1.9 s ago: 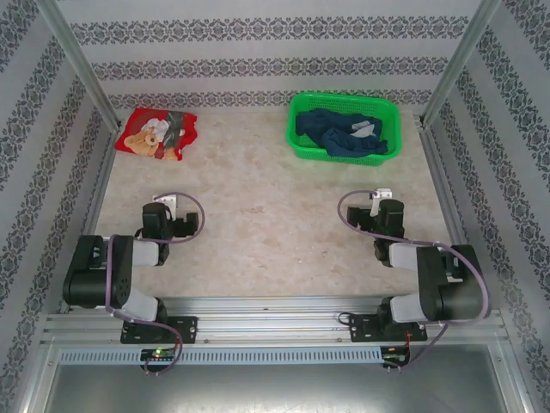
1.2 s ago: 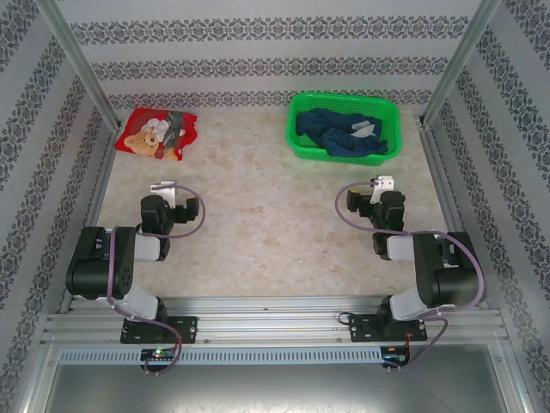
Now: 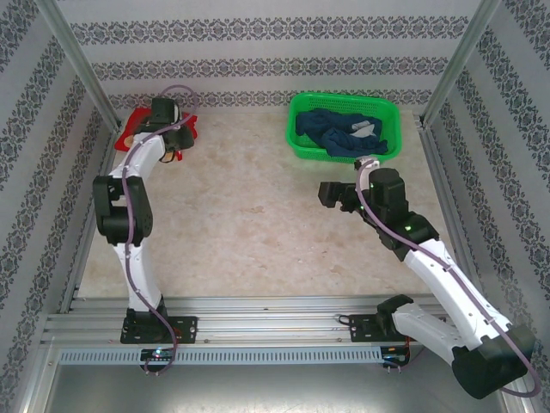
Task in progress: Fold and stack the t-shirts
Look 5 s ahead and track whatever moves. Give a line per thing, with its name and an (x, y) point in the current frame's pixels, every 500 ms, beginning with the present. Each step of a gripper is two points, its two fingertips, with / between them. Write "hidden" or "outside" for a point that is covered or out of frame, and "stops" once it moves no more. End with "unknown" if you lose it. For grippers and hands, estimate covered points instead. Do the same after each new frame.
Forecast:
folded red teddy-bear t-shirt: (156, 133) (156, 133) (148, 133) (138, 133) stops
navy blue t-shirt: (342, 132) (342, 132) (342, 132) (342, 132) (342, 132) (342, 132) (343, 128) (310, 145) (291, 162) (292, 178) (280, 179)
robot's left gripper: (180, 141)/(187, 140) (178, 137)/(184, 134) (168, 138)/(174, 133) (171, 127)/(176, 118) (203, 104)/(214, 92) (192, 98)/(217, 91) (242, 154)/(263, 145) (226, 95)/(243, 84) (223, 157)/(243, 150) (244, 201)/(270, 195) (237, 190)/(239, 190)
robot's right gripper: (323, 185)/(352, 185) (311, 177)/(339, 180) (312, 175)/(342, 180) (329, 161)/(359, 171) (323, 134)/(350, 141) (336, 129)/(347, 131) (350, 95)/(351, 96) (311, 59)/(311, 59) (258, 113)/(274, 120) (341, 161)/(362, 157) (344, 162)/(359, 149)

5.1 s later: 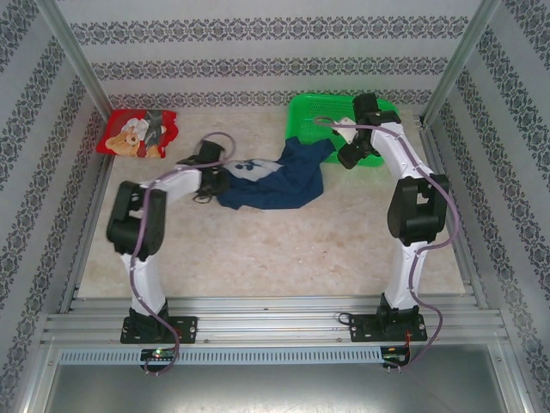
navy blue t-shirt: (278, 179) (192, 158) (200, 171) (227, 171) (268, 161) (282, 168) (256, 203) (245, 209) stops
green plastic basket: (344, 128) (344, 128) (375, 141) (417, 154) stops
robot's left gripper: (219, 189)/(219, 189) (182, 126)/(184, 126) (188, 133)/(190, 133) (227, 139)/(229, 139) (266, 135)/(267, 135) (267, 122)/(268, 121) (200, 207)/(211, 194) (220, 221)/(245, 221) (221, 238)/(240, 241) (216, 231)/(231, 233) (226, 222)/(226, 222)
robot's right gripper: (347, 161)/(362, 148) (342, 162)/(355, 151) (350, 165)/(353, 162) (381, 169)/(385, 168) (372, 157)/(389, 155) (347, 129)/(373, 131) (281, 199)/(305, 196) (296, 193)/(320, 194) (295, 203)/(319, 204) (284, 225)/(306, 228) (286, 222)/(289, 223)

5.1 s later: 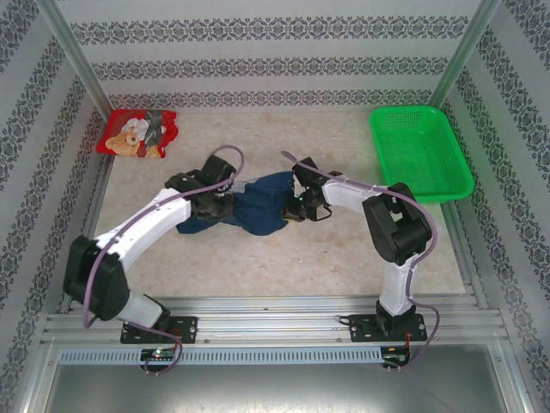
navy blue t-shirt: (245, 205) (251, 204) (266, 203) (271, 187) (258, 153) (252, 144) (254, 171) (256, 199) (257, 215) stops
robot's left gripper: (225, 212)/(225, 212) (210, 193)/(210, 193) (169, 193)/(170, 193) (153, 191)/(153, 191) (133, 115)/(134, 115) (83, 68)/(84, 68) (121, 86)/(121, 86) (149, 144)/(150, 144) (145, 179)/(145, 178) (149, 178)/(149, 178) (150, 176)/(150, 175)
robot's right gripper: (285, 218)/(285, 218) (298, 190)/(298, 190) (339, 177)/(339, 177) (361, 152)/(361, 152) (356, 84)/(357, 84) (379, 69)/(379, 70) (397, 68)/(397, 68) (307, 83)/(308, 83) (263, 152)/(280, 156) (279, 255)/(300, 254) (284, 271)/(296, 266)

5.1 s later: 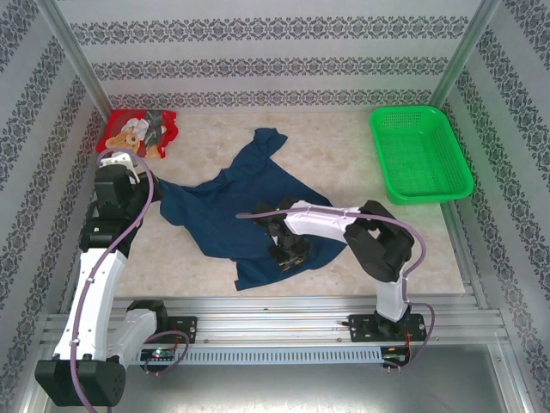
navy blue t-shirt: (257, 215) (257, 210) (262, 204) stops
robot's left gripper: (150, 175)/(150, 175) (146, 176)/(147, 176) (153, 179)/(154, 179) (157, 190)/(157, 190) (168, 192)/(169, 192) (175, 191)/(175, 191) (175, 191)/(175, 191) (175, 191)/(175, 191) (175, 199)/(175, 199) (174, 217)/(175, 217) (174, 213)/(175, 213)
robot's right gripper: (287, 267)/(295, 263) (302, 242)/(303, 241) (333, 215)/(333, 214) (305, 187)/(308, 184) (308, 180)/(325, 178) (313, 226)/(323, 236) (312, 220)/(320, 231) (313, 229)/(321, 242) (317, 232)/(318, 234) (339, 226)/(339, 226) (349, 210)/(350, 211)

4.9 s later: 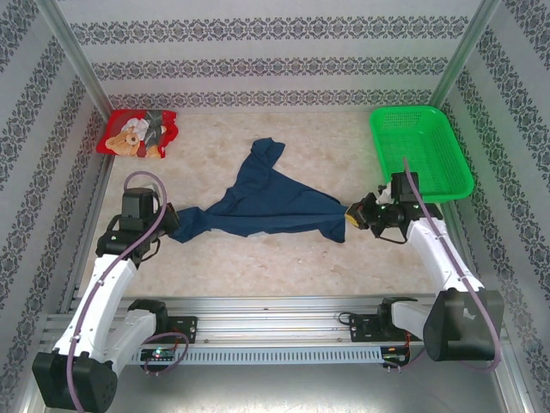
navy blue t-shirt: (262, 202) (265, 203) (265, 203) (265, 203) (265, 203) (265, 202) (275, 186) (292, 137) (285, 116) (268, 179) (267, 195)
robot's left gripper: (171, 215)/(172, 215) (181, 236)/(187, 233) (186, 256)/(200, 245) (202, 271)/(214, 262) (198, 257)/(202, 255) (186, 223)/(187, 222) (179, 181)/(180, 180) (170, 91)/(171, 89) (164, 92)/(164, 91) (181, 229)/(182, 227) (163, 250)/(168, 239)
robot's right gripper: (346, 215)/(347, 216) (352, 214)/(352, 215) (349, 212)/(349, 213) (345, 207)/(346, 207) (344, 205)/(344, 206) (346, 204)/(346, 204) (371, 165)/(371, 166) (403, 57)/(403, 58) (385, 78)/(385, 79) (357, 204)/(357, 205) (357, 205)/(357, 206)

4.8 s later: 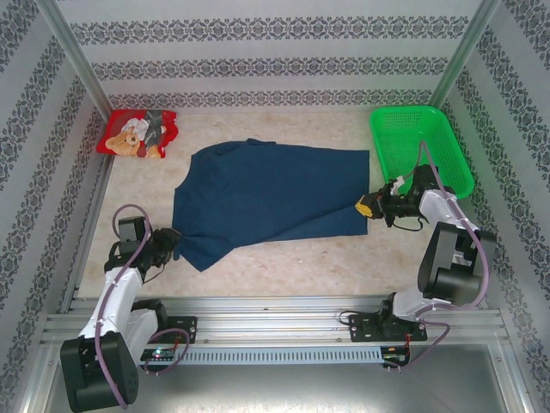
robot's left gripper: (174, 244)/(178, 237) (157, 260)/(165, 245) (171, 273)/(187, 263) (174, 271)/(188, 265) (185, 255)/(185, 255) (169, 239)/(170, 239) (171, 236)/(171, 236) (178, 199)/(178, 199) (179, 194)/(179, 194) (173, 195)/(173, 195) (175, 198)/(175, 198)
robot's right gripper: (357, 206)/(357, 206) (358, 200)/(358, 201) (358, 198)/(359, 199) (360, 197)/(360, 197) (362, 197)/(363, 198) (372, 212)/(372, 212) (376, 243)/(376, 244) (380, 220)/(380, 221) (373, 208)/(373, 209) (369, 201)/(369, 201) (364, 199)/(364, 199)

